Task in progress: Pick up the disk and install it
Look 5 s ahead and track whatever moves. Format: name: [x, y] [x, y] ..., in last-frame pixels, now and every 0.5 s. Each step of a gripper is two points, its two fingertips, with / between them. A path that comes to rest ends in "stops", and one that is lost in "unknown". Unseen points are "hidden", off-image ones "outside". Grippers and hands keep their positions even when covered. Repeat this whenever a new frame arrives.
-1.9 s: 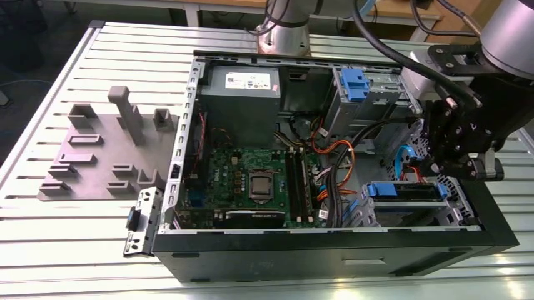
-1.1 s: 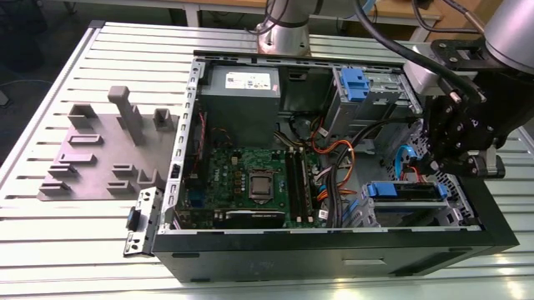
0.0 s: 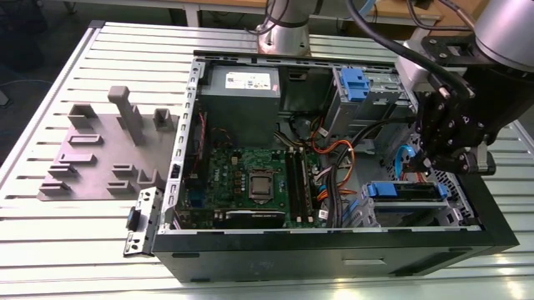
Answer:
gripper: [419, 168]/[419, 168] [418, 164]/[418, 165] [418, 162]/[418, 163] [419, 159]/[419, 160] [419, 156]/[419, 156] [419, 156]/[420, 156] [419, 154]/[420, 158] [418, 152]/[421, 160] [416, 150]/[422, 164] [415, 149]/[424, 168] [414, 150]/[422, 170]

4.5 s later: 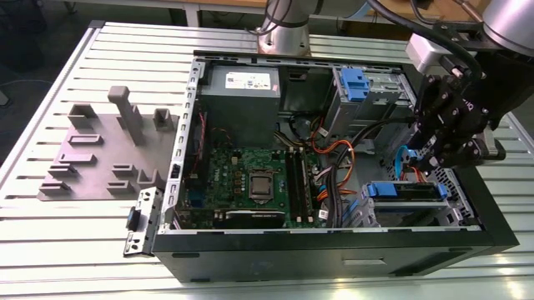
gripper: [415, 149]/[424, 168] [414, 150]/[422, 170] [412, 151]/[420, 170] [411, 150]/[419, 169] [412, 154]/[416, 164] [413, 157]/[415, 161] [413, 157]/[414, 161] [413, 161]/[414, 164] [414, 167]/[415, 171] [416, 174]/[417, 178] [414, 174]/[415, 178]

